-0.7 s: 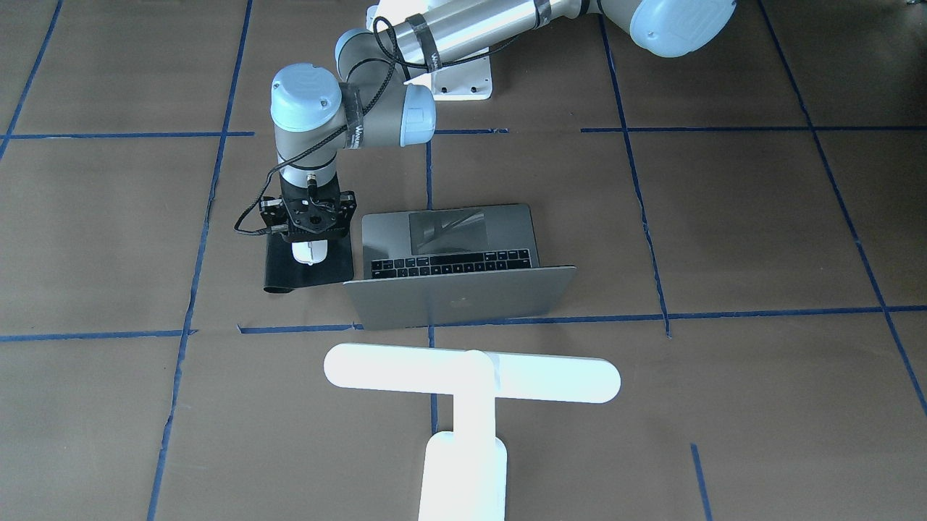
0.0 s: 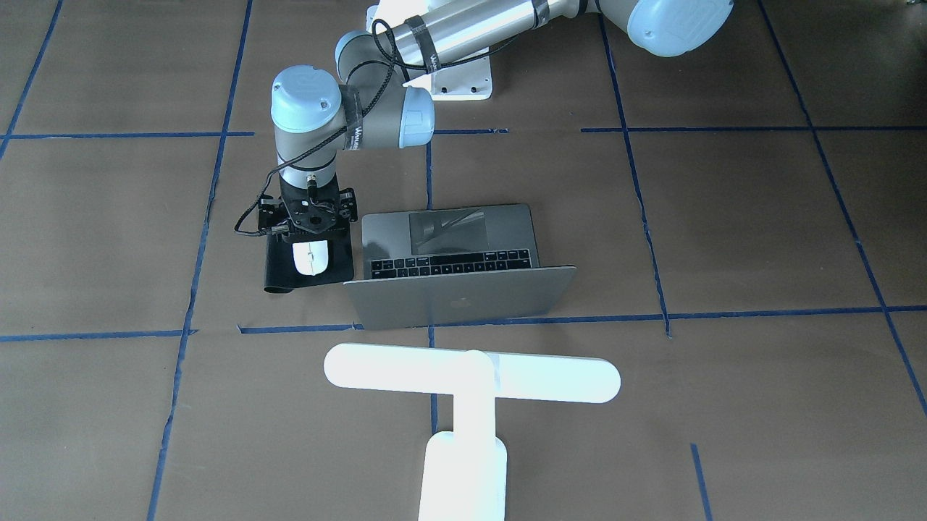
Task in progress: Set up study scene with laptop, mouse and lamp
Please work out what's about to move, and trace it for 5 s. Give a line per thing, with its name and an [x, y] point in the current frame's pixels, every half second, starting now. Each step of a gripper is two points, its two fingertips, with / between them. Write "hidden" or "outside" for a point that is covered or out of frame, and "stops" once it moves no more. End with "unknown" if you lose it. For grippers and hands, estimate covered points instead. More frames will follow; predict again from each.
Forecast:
robot's left gripper: [333, 233]/[281, 237] [341, 232]/[288, 239] [453, 196]/[399, 200] [606, 168]/[552, 164] [783, 176]/[726, 168] outside/[885, 182] outside outside outside stops

